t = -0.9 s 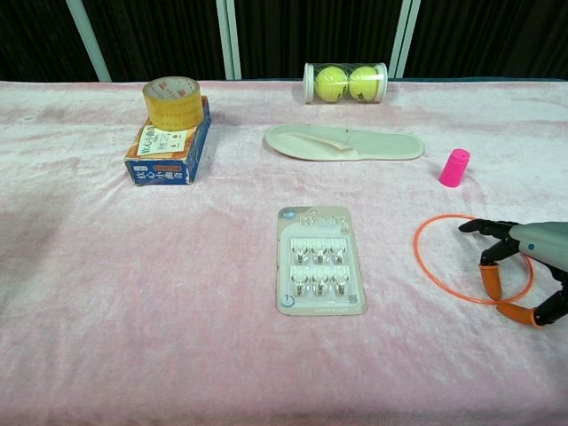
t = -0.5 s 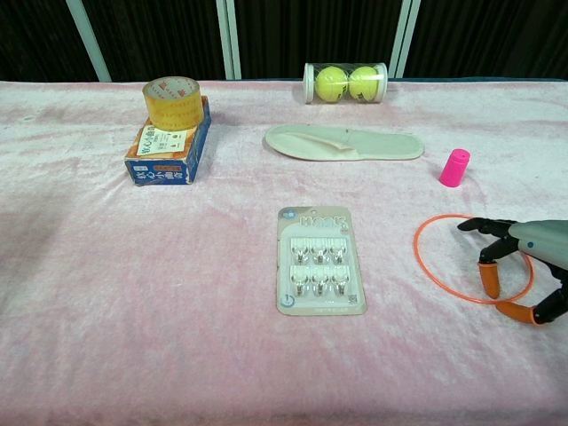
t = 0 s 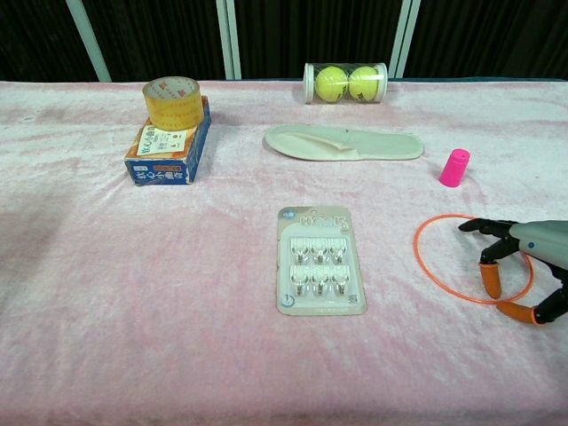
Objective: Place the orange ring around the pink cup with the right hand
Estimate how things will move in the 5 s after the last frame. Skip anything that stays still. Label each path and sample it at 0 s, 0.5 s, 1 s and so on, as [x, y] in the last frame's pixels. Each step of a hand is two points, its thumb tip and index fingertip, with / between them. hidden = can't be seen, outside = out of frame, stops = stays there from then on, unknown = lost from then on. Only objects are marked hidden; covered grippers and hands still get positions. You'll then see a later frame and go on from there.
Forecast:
orange ring: [473, 259] [473, 259] [470, 258] [470, 259] [475, 248] [487, 223] [508, 165] [497, 134] [477, 157] [460, 184] [460, 184]
right robot hand: [498, 304]/[496, 296] [497, 306]/[495, 297] [497, 305]/[496, 299] [498, 304]/[498, 298] [505, 290]/[503, 286] [517, 262]/[515, 256] [535, 201]/[533, 196] [517, 162]/[517, 158] [495, 182]/[494, 178] [486, 197]/[477, 192] [501, 185]/[482, 170]

